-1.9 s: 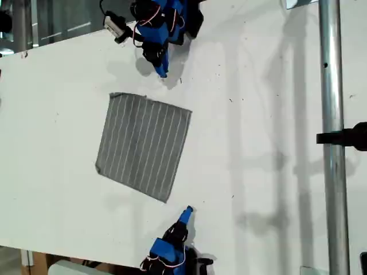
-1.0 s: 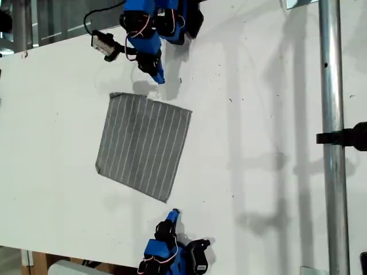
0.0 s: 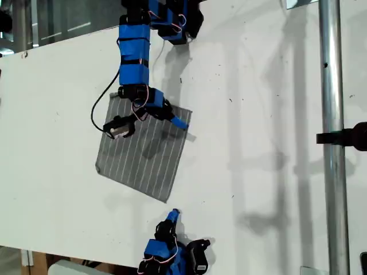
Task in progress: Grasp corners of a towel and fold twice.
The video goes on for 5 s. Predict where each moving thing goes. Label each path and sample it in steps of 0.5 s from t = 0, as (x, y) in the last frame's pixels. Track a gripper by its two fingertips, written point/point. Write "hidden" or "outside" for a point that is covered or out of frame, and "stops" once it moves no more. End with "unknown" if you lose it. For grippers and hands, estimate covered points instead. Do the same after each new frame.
grey striped towel: (143, 145) (143, 145) (143, 144) (142, 144) (142, 144) (142, 144) (142, 144) (143, 144) (144, 145) (149, 148) (152, 150)
robot's left gripper: (176, 208)/(176, 208) (176, 208)/(176, 208) (176, 208)/(176, 208) (175, 208)/(175, 208) (165, 205)/(165, 205) (151, 187)/(146, 193) (160, 189)/(151, 199) (162, 189)/(154, 200) (167, 190)/(165, 193) (173, 192)/(173, 192) (159, 194)/(159, 194)
robot's right gripper: (170, 110)/(157, 93) (172, 112)/(160, 96) (174, 108)/(167, 99) (175, 112)/(175, 112) (177, 115)/(177, 115) (179, 115)/(178, 115) (179, 115)/(179, 114) (180, 114)/(179, 114) (180, 114)/(180, 113) (183, 112)/(183, 111) (171, 109)/(171, 109)

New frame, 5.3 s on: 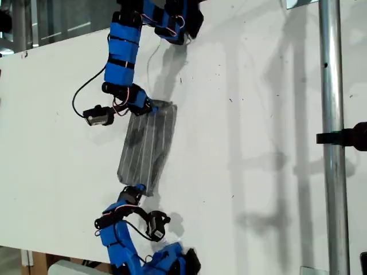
grey striped towel: (147, 147) (135, 143) (133, 143) (136, 144) (138, 143) (140, 143) (140, 143) (140, 143) (145, 135) (150, 127) (154, 120)
robot's left gripper: (144, 187)/(144, 188) (118, 175)/(118, 175) (121, 178)/(120, 178) (136, 182)/(131, 190) (132, 190)/(126, 202) (150, 199)/(144, 209) (175, 206)/(175, 207) (177, 206)/(177, 206) stops
robot's right gripper: (154, 104)/(154, 103) (126, 96)/(126, 96) (132, 101)/(132, 101) (151, 102)/(151, 101) (137, 89)/(134, 71) (143, 72)/(148, 52) (148, 82)/(154, 63) (148, 97)/(154, 81) (143, 110)/(144, 107) (151, 77)/(151, 76) (142, 98)/(142, 98)

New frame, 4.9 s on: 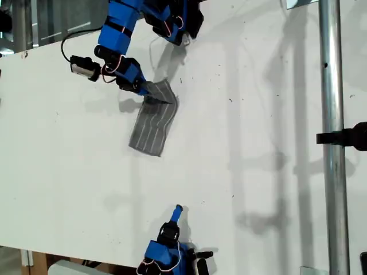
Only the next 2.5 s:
grey striped towel: (154, 119) (149, 127) (149, 129) stops
robot's left gripper: (180, 206)/(180, 207) (180, 206)/(180, 207) (180, 206)/(180, 207) (183, 205)/(182, 206) (184, 208)/(184, 211) (193, 213)/(192, 215)
robot's right gripper: (143, 93)/(143, 92) (131, 123)/(131, 123) (128, 141)/(132, 130) (127, 115)/(128, 113) (159, 78)/(159, 78) (163, 71)/(164, 68)

